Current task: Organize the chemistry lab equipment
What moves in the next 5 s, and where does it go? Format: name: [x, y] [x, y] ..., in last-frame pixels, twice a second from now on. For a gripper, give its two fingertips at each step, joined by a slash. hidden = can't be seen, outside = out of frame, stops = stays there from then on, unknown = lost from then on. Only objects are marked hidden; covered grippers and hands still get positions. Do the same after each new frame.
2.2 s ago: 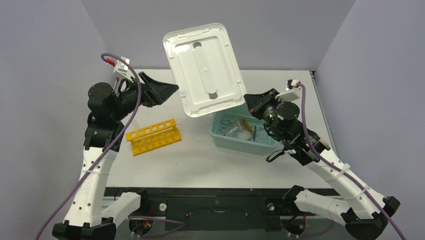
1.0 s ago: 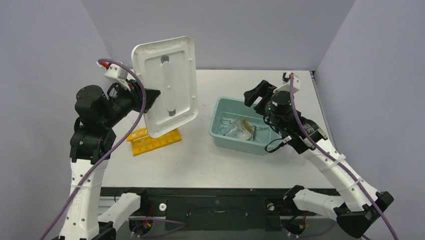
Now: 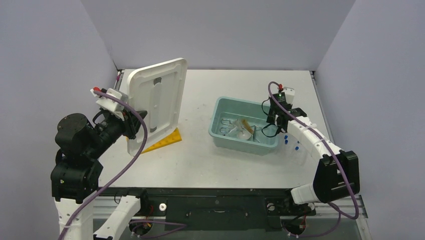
white plastic lid: [156, 105] [158, 111] [162, 106] [158, 92] [144, 90] [138, 88] [138, 89] [154, 88] [183, 86] [213, 84] [221, 113]
teal bin with lab tools: [244, 126] [227, 126] [224, 129] stops
robot's left gripper: [144, 110]/[146, 111] [146, 114]/[148, 115] [151, 113]/[152, 114] [142, 93]/[144, 94] [135, 96]/[137, 97] [130, 95]/[131, 96] [132, 96]/[133, 97] [135, 100]/[136, 100] [134, 97]/[143, 108] [129, 94]/[143, 113] [145, 115]/[163, 130]
robot's right gripper: [272, 120]/[277, 121] [254, 119]/[255, 119] [245, 122]/[253, 123] [241, 80]/[252, 85] [191, 77]/[196, 83] [186, 85]/[191, 92] [199, 83]/[204, 89] [172, 91]/[176, 96] [171, 92]/[171, 92] [231, 84]/[231, 85] [241, 111]/[241, 112]

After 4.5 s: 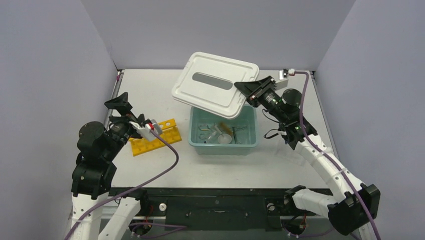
white plastic lid: [215, 84] [221, 115] [224, 121] [224, 125] [224, 127] [224, 127] [225, 127] [225, 126] stops
robot's left gripper: [129, 94]/[144, 114] [147, 116]/[164, 131] [151, 126]/[168, 137] [153, 129]/[169, 140] [156, 126]/[172, 136] [165, 119]/[180, 128] [175, 119]/[190, 129] [177, 125]/[189, 135] [177, 122]/[190, 132] stops
robot's right gripper: [235, 86]/[235, 87] [241, 113]/[241, 113] [246, 119]/[247, 119] [245, 128]/[248, 132] [249, 129]/[257, 135] [259, 129]/[269, 134] [256, 125]/[263, 128] [255, 122]/[260, 124] [255, 116]/[259, 118] [253, 113]/[257, 114] [251, 113]/[257, 114]

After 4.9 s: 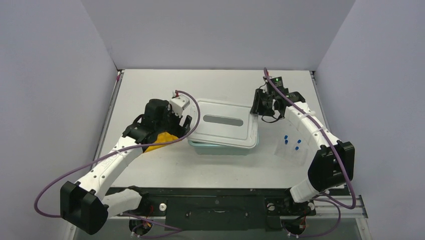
robot's left gripper: [177, 119]/[190, 129] [178, 123]/[190, 133] [181, 131]/[191, 142] [185, 135]/[193, 146] [187, 138]/[196, 150] [187, 138]/[194, 152] [190, 138]/[197, 152] [185, 120]/[196, 129] [186, 125]/[194, 131] [191, 131]/[198, 138] [193, 130]/[200, 138]
robot's right gripper: [251, 113]/[256, 114] [251, 112]/[258, 113] [247, 109]/[253, 110] [248, 108]/[255, 109] [254, 109]/[260, 111] [255, 110]/[261, 111] [254, 109]/[263, 111] [252, 125]/[259, 126] [254, 125]/[260, 127] [256, 124]/[262, 126] [258, 123]/[264, 124]

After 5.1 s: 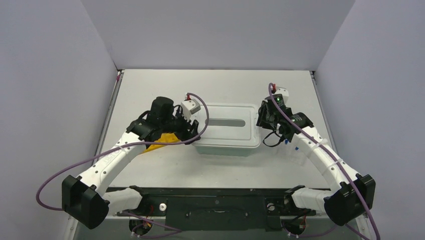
white plastic lid: [225, 125] [225, 125] [225, 125] [225, 125] [226, 120] [227, 107] stops
teal bin with lab tools: [225, 130] [225, 130] [225, 130] [225, 130] [226, 125] [227, 113] stops
robot's left gripper: [194, 129]/[201, 137] [188, 120]/[199, 132] [183, 122]/[194, 135] [176, 127]/[188, 142] [171, 131]/[183, 146] [165, 125]/[180, 135] [159, 111]/[177, 116] [158, 115]/[176, 119] [152, 113]/[170, 115] [148, 120]/[167, 122] [143, 117]/[160, 117]
robot's right gripper: [258, 122]/[263, 123] [253, 121]/[254, 122] [255, 120]/[257, 120] [228, 140]/[229, 140] [216, 154]/[218, 153] [215, 137]/[218, 137] [253, 102]/[264, 105] [296, 114]/[309, 125] [299, 123]/[313, 134] [299, 121]/[313, 132] [291, 118]/[306, 126]

